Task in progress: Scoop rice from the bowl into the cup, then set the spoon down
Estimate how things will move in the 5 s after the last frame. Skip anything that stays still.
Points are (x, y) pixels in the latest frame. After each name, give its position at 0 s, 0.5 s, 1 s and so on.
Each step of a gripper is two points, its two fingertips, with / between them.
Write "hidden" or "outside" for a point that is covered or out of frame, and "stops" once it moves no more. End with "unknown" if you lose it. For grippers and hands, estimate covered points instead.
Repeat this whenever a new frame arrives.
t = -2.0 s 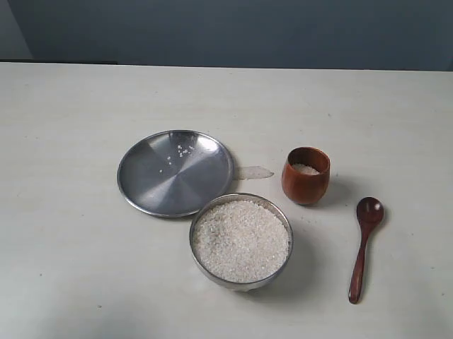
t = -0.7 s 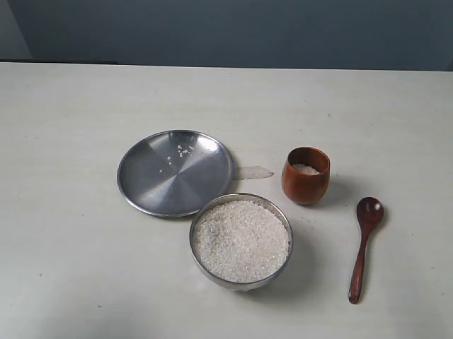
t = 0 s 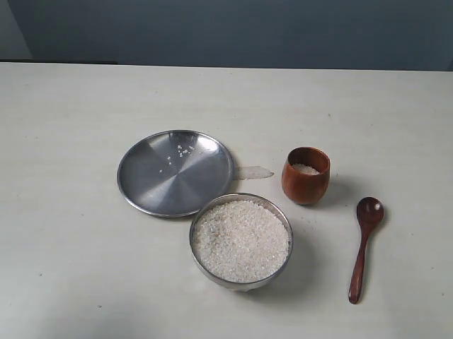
dark red wooden spoon: (364, 246) (364, 246) (364, 246) (364, 246) (364, 246) (364, 246) (364, 246) (364, 246) (364, 246) (358, 243) (374, 239)
robot's right gripper: outside outside outside outside outside (412, 198)/(413, 198) (359, 252)/(360, 252) (352, 266)/(356, 266) (341, 263)/(367, 266) (341, 268)/(364, 270) (375, 257)/(388, 255)

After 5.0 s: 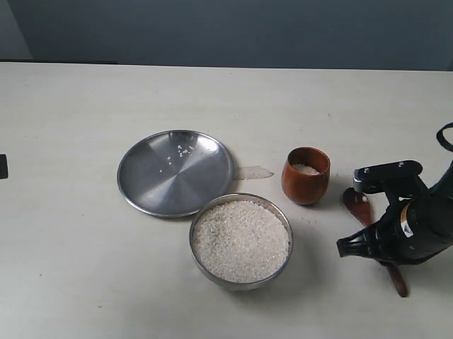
dark red wooden spoon: (374, 239) (381, 237) (381, 237) (381, 237) (381, 237) (381, 237) (371, 222) (356, 195) (355, 190) stops
robot's right gripper: (375, 257)/(388, 255) (383, 214)/(400, 210) (374, 251)/(400, 249) (385, 254)/(386, 254) (418, 258)/(418, 258) (391, 267)/(419, 260) (389, 272)/(409, 266) (364, 206)/(375, 202) (355, 216)/(383, 207) (345, 211)/(368, 204) (366, 206)/(387, 204)

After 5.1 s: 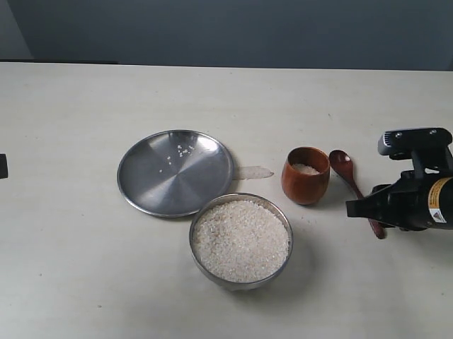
dark red wooden spoon: (356, 191) (356, 191) (356, 191) (360, 178) (370, 144) (379, 109) (331, 177) hidden hidden hidden hidden
robot's right gripper: (364, 204)/(385, 202) (362, 217)/(382, 213) (363, 209)/(383, 205) (361, 219)/(380, 215) (389, 199)/(401, 198) (399, 151)/(412, 144) (372, 237)/(377, 222) (336, 237)/(336, 220) (325, 247)/(325, 230) (317, 255)/(319, 238) (305, 266)/(310, 249)

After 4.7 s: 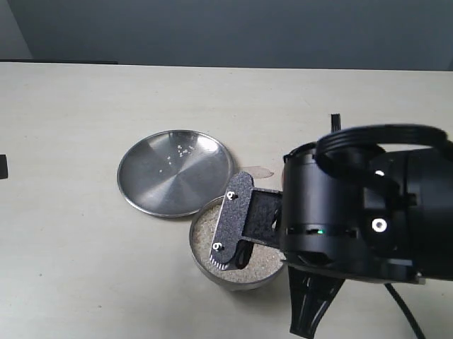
dark red wooden spoon: hidden hidden (258, 222) (282, 203) (312, 180) (335, 164) (348, 162) (352, 157) (355, 162) stops
robot's right gripper: (316, 260)/(319, 243) (302, 268)/(307, 251) (292, 265)/(299, 249) (304, 263)/(314, 249) (337, 224)/(348, 213) (365, 197)/(377, 188) (376, 197)/(385, 186) (383, 191)/(392, 180) (390, 195)/(398, 183) (388, 193)/(395, 181) (397, 188)/(404, 175)

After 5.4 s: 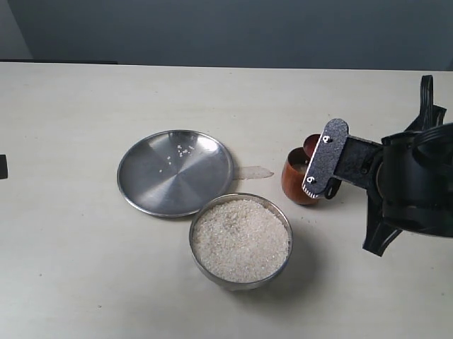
dark red wooden spoon: (345, 168) (296, 137) (236, 109) (166, 101) (148, 125) (152, 147) (158, 156) stops
robot's right gripper: (392, 189)/(398, 176) (377, 187)/(385, 175) (239, 141)/(251, 136) (168, 133)/(179, 130) (152, 153)/(162, 149) (154, 172)/(164, 169) (159, 182)/(178, 177) (153, 141)/(175, 134) (198, 110)/(199, 110) (308, 147)/(308, 147) (377, 212)/(377, 212)

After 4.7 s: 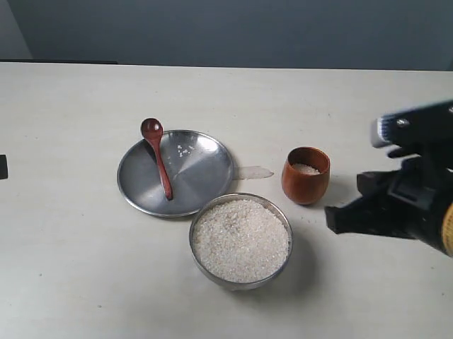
robot's right gripper: (357, 179)/(357, 179) (381, 211)/(381, 211) (368, 217)/(369, 216) (367, 218)/(367, 217) (395, 207)/(396, 207) (403, 219)/(403, 219) outside outside outside outside outside

